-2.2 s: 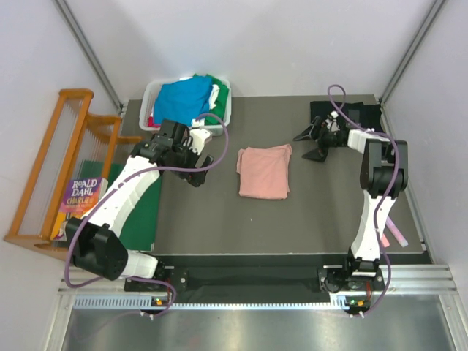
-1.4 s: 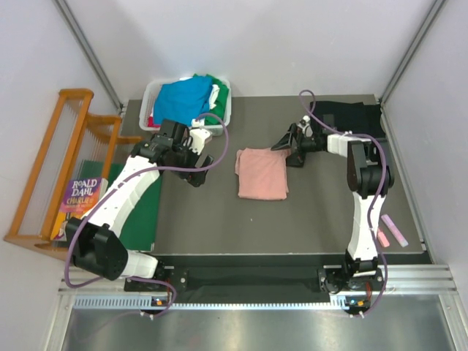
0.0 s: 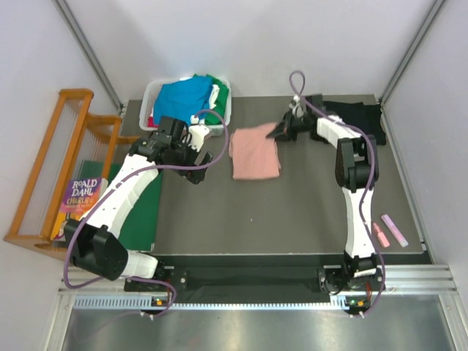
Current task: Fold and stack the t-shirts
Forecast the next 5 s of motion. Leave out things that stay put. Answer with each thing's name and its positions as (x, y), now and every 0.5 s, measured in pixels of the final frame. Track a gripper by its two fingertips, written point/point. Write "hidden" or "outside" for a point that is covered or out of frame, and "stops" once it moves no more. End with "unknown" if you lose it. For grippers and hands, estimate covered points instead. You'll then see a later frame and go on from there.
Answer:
pink t-shirt: (255, 153) (295, 121) (336, 85) (342, 86) (341, 78) (340, 97) (340, 126) (341, 127) (344, 130) (355, 132) (354, 131)
robot's left gripper: (183, 164)/(203, 178) (181, 167)/(202, 181) (182, 168)/(202, 181) (184, 168)/(204, 182) (184, 169)/(203, 183) (185, 169)/(204, 183) (184, 170)/(204, 184) (184, 172)/(203, 186) (183, 173)/(203, 187) stops
robot's right gripper: (268, 138)/(268, 138) (320, 110)/(321, 111) (343, 75)/(343, 76) (351, 90)/(351, 91) (349, 62)/(349, 62) (344, 118)/(344, 119) (359, 114)/(363, 122) (354, 108)/(357, 114) (322, 107)/(325, 118) (349, 121)/(354, 131) (340, 111)/(348, 129)

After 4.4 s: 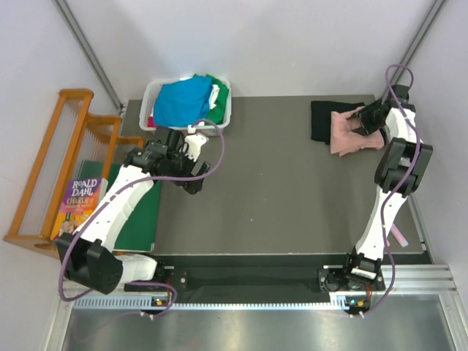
pink t-shirt: (355, 132) (354, 131) (353, 131) (353, 131) (353, 131) (353, 131) (353, 131) (352, 132) (345, 126) (334, 117) (325, 108)
robot's left gripper: (181, 174)/(201, 188) (180, 175)/(200, 189) (172, 161)/(195, 172) (172, 166)/(196, 175) (175, 167)/(197, 177) (175, 167)/(198, 177) (175, 170)/(197, 180) (176, 172)/(198, 182) (177, 175)/(199, 186) (177, 179)/(199, 189) (178, 179)/(200, 189)
robot's right gripper: (348, 121)/(353, 131) (341, 113)/(349, 129) (321, 73)/(339, 84) (333, 132)/(352, 145) (322, 102)/(342, 113) (327, 124)/(349, 131) (332, 126)/(352, 132) (337, 128)/(337, 128) (336, 117)/(337, 117) (331, 90)/(331, 91) (324, 95)/(335, 113)

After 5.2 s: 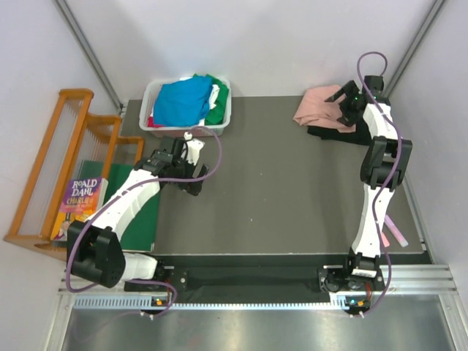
robot's right gripper: (325, 102)/(336, 119) (337, 109)/(350, 127) (360, 100)/(372, 120) (350, 110)/(360, 129) (352, 107)/(358, 126) (351, 102)/(354, 122) (363, 79)/(369, 99) (356, 102)/(361, 122) (357, 101)/(361, 120) (355, 100)/(360, 119) (349, 101)/(354, 116)

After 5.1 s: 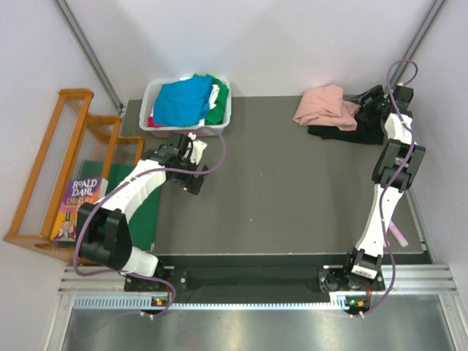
robot's right gripper: (347, 101)/(352, 115) (347, 107)/(349, 112) (352, 115)/(352, 115) (363, 103)/(368, 115) (351, 95)/(355, 105) (335, 101)/(340, 111) (341, 104)/(346, 114) (344, 106)/(348, 114) (339, 99)/(343, 107) (338, 109)/(342, 117) (341, 110)/(345, 117)

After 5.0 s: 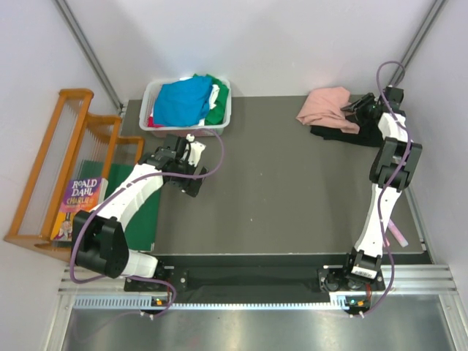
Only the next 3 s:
pink t-shirt: (330, 109) (329, 109) (330, 109) (333, 113) (334, 114) (333, 116) (330, 118)
robot's right gripper: (341, 110)/(344, 117) (341, 105)/(341, 106) (343, 103)/(344, 104) (351, 116)/(352, 117) (357, 121)/(363, 136) (348, 93)/(351, 108) (330, 106)/(339, 123)

